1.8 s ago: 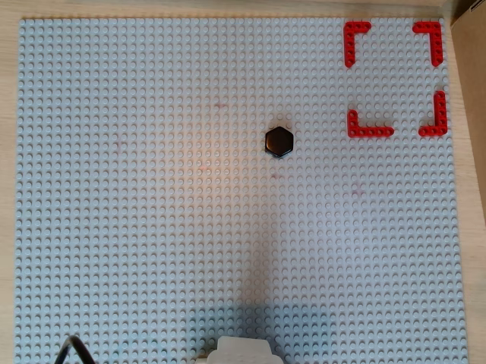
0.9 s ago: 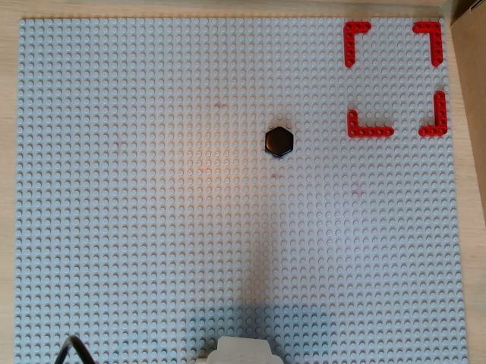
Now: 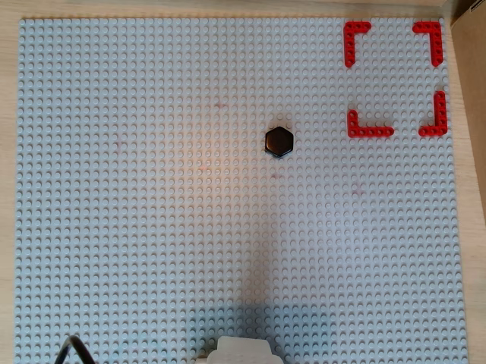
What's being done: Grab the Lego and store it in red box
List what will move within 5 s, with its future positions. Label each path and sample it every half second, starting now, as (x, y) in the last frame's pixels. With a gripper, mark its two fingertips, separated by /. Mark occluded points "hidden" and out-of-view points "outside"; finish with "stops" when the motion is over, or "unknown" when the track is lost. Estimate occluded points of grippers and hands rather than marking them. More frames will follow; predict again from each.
white robot gripper: outside outside outside outside outside outside (262, 180)/(282, 182) (265, 143)/(294, 144) (263, 140)/(304, 135) (259, 145)/(302, 135) (264, 144)/(294, 137)

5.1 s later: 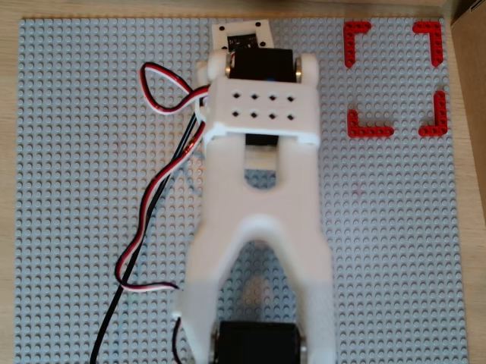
white robot gripper: (266, 144)/(292, 138) (274, 125)/(302, 122) (283, 106)/(312, 105) (353, 96)/(382, 103) (404, 87)/(433, 99) (380, 81)/(408, 91) (363, 75)/(391, 85) (376, 72)/(407, 83) (389, 69)/(424, 81) (356, 119)/(385, 128) (267, 252)/(289, 258)

